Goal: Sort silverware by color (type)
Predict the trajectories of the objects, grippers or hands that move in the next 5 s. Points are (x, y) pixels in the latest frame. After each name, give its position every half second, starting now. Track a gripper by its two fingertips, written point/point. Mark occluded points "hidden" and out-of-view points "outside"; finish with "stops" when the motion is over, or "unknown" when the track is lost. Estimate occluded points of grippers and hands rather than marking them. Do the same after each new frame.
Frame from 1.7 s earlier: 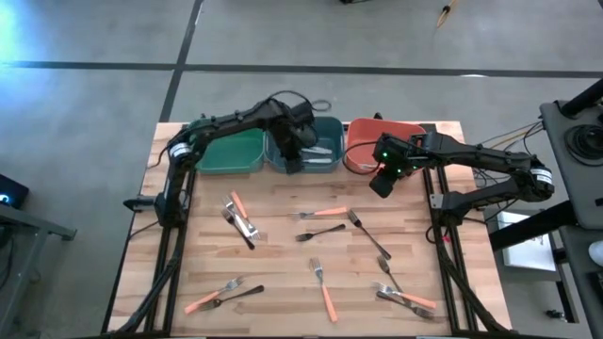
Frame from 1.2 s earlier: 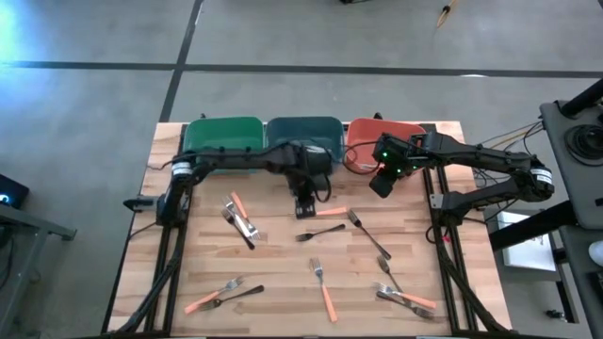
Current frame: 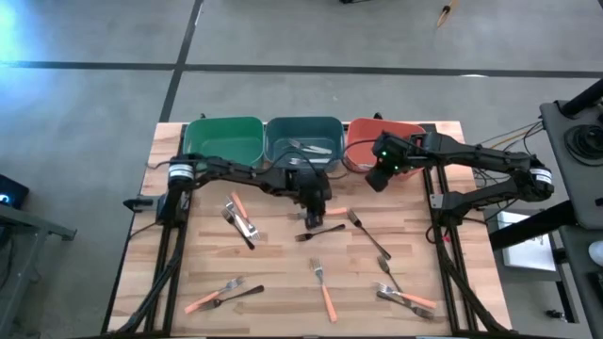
fork with orange handle: (319, 213) (319, 212) (319, 211) (319, 207) (320, 200) (295, 173) (267, 144) (260, 127) (280, 118) (299, 112) (309, 109)
robot's left gripper: (325, 206)/(325, 212) (321, 206)/(321, 215) (320, 208)/(320, 215) (318, 210)/(318, 213) (320, 205)/(320, 206) (291, 172)/(292, 173) (263, 140)/(264, 141) (261, 128)/(262, 129) (279, 121)/(280, 122) (301, 111)/(301, 111) (308, 109)/(308, 109)
robot's right gripper: (377, 168)/(380, 164) (376, 166)/(379, 163) (376, 166)/(379, 163) (376, 166)/(379, 163) (376, 166)/(379, 163) (376, 166)/(379, 163) (365, 145)/(370, 143) (368, 132)/(373, 131) (360, 116)/(365, 114) (342, 101)/(346, 101) (337, 96)/(342, 96)

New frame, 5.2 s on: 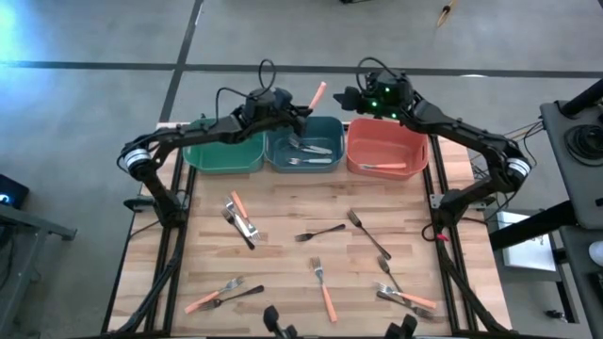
fork with orange handle: (310, 108) (312, 109) (315, 110) (317, 113) (319, 115) (323, 118) (351, 119) (373, 129) (380, 144) (384, 153) (383, 153)
robot's left gripper: (311, 109)/(311, 110) (314, 113)/(315, 114) (316, 110)/(317, 111) (319, 115)/(320, 116) (320, 116)/(321, 117) (320, 117)/(322, 119) (323, 124)/(327, 130) (320, 131)/(325, 135) (315, 144)/(319, 149) (318, 176)/(319, 181) (314, 222)/(315, 227)
robot's right gripper: (335, 95)/(340, 97) (330, 95)/(335, 97) (327, 95)/(332, 96) (327, 96)/(331, 96) (328, 96)/(330, 97) (329, 97)/(330, 97) (357, 106)/(358, 105) (380, 115)/(381, 114) (380, 132)/(386, 125) (386, 163)/(391, 157) (391, 202)/(395, 195)

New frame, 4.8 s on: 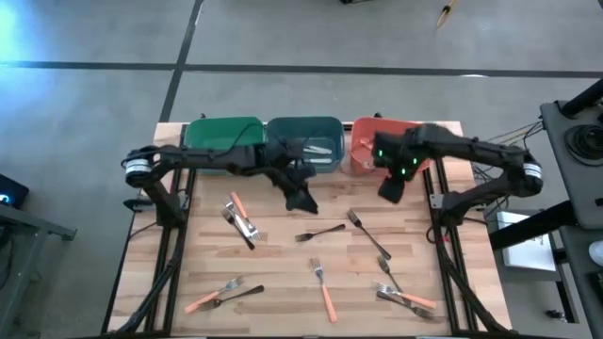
black fork: (320, 233) (320, 233) (320, 233) (320, 233) (320, 233) (321, 234) (316, 231) (304, 213) (241, 166) hidden hidden
robot's left gripper: (317, 209)/(317, 213) (308, 225)/(306, 234) (316, 232)/(315, 239) (326, 227)/(327, 232) (323, 229)/(323, 234) (320, 235)/(321, 237) (321, 228)/(321, 228) (307, 206)/(307, 206) (253, 156)/(253, 156) (219, 129)/(219, 129) (235, 141)/(238, 144)
robot's right gripper: (389, 191)/(392, 184) (390, 201)/(394, 195) (389, 205)/(394, 200) (390, 205)/(393, 199) (390, 205)/(393, 198) (390, 204)/(393, 198) (391, 202)/(393, 195) (395, 184)/(397, 177) (382, 173)/(385, 166) (363, 143)/(368, 138) (363, 138)/(368, 133)

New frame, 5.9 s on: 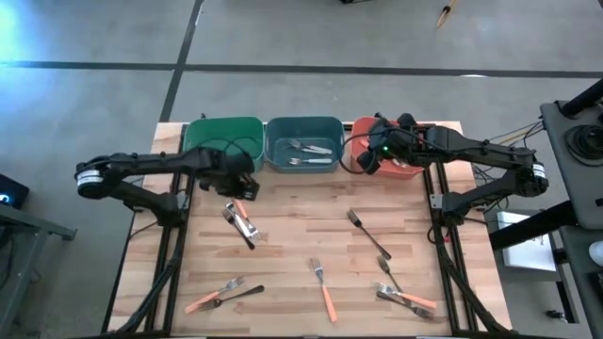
fork with orange handle: (245, 216) (245, 216) (245, 216) hidden hidden hidden hidden (293, 205) (298, 184) (298, 180) (297, 179)
robot's left gripper: (239, 196)/(243, 197) (240, 204)/(245, 204) (249, 213)/(253, 213) (238, 215)/(243, 214) (241, 215)/(246, 214) (244, 219)/(249, 219) (262, 226)/(262, 226) (293, 209)/(293, 209) (299, 187)/(299, 187) (298, 182)/(298, 182) (297, 178)/(297, 178)
robot's right gripper: (369, 141)/(375, 136) (374, 144)/(379, 138) (374, 144)/(379, 138) (374, 144)/(379, 138) (374, 144)/(379, 138) (374, 144)/(378, 138) (372, 150)/(376, 144) (359, 155)/(364, 151) (329, 167)/(333, 163) (316, 162)/(320, 158) (315, 154)/(321, 151)

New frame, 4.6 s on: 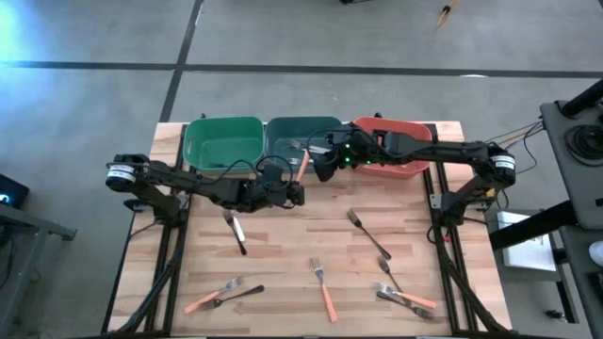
fork with orange handle: (298, 180) (297, 178) (297, 177) (300, 175) (308, 172) (345, 155) (382, 138) (385, 144) (386, 153) stops
robot's left gripper: (298, 181)/(298, 181) (297, 177)/(297, 177) (297, 175)/(297, 175) (301, 173)/(301, 173) (301, 173)/(301, 173) (303, 178)/(303, 178) (300, 179)/(300, 179) (302, 181)/(302, 181) (303, 186)/(303, 186) (275, 233)/(275, 233) (247, 236)/(249, 236)
robot's right gripper: (315, 161)/(319, 158) (314, 154)/(321, 152) (304, 155)/(311, 154) (303, 153)/(311, 152) (303, 150)/(305, 149) (321, 144)/(324, 142) (374, 125)/(376, 123) (382, 134)/(385, 129) (387, 152)/(391, 147) (386, 188)/(388, 184) (381, 194)/(382, 191)

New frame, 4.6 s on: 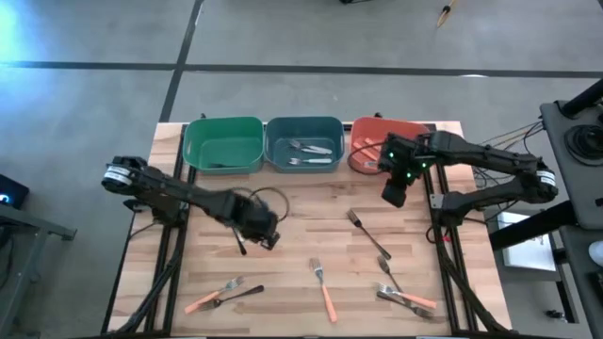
robot's left gripper: (260, 236)/(260, 236) (243, 233)/(247, 234) (235, 228)/(241, 228) (236, 229)/(243, 229) (239, 230)/(243, 230) (242, 231)/(245, 231) (270, 234)/(270, 234) (293, 208)/(293, 208) (302, 159)/(302, 159) (292, 145)/(292, 145) (292, 144)/(294, 147)
robot's right gripper: (385, 192)/(387, 188) (380, 194)/(382, 191) (376, 190)/(377, 187) (374, 188)/(375, 185) (372, 187)/(373, 184) (372, 187)/(373, 184) (370, 186)/(371, 183) (365, 183)/(366, 181) stops

